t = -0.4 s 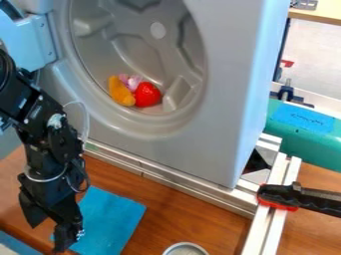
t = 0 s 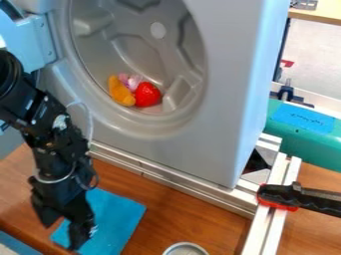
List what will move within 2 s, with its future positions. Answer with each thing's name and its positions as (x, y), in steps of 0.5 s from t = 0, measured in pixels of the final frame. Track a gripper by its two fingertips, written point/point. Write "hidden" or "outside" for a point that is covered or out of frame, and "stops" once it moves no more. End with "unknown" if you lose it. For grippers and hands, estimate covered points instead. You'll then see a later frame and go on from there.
blue cloth: (100, 224) (100, 223) (101, 223) (64, 197) (45, 202)
black robot gripper: (47, 227)/(73, 250) (70, 230)/(99, 245) (83, 236)/(109, 251) (46, 206)/(71, 219) (25, 211)/(50, 224)

